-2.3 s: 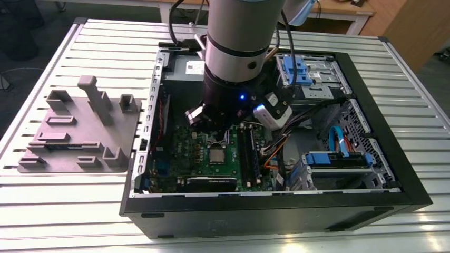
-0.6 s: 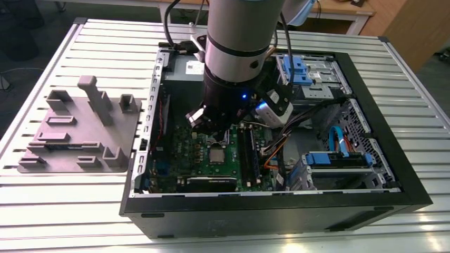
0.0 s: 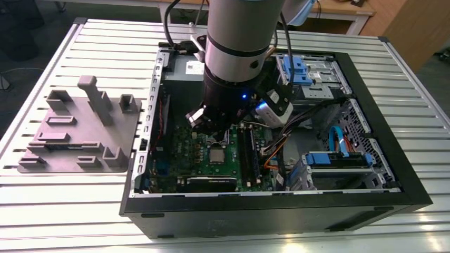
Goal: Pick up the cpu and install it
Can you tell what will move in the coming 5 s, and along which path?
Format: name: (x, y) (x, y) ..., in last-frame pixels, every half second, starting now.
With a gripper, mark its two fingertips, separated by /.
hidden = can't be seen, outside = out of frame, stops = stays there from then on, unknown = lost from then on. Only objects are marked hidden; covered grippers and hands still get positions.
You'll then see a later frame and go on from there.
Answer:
gripper: (221, 140)/(220, 140) (221, 140)/(220, 140) (220, 140)/(220, 140) (223, 141)/(223, 141) (228, 140)/(228, 140) stops

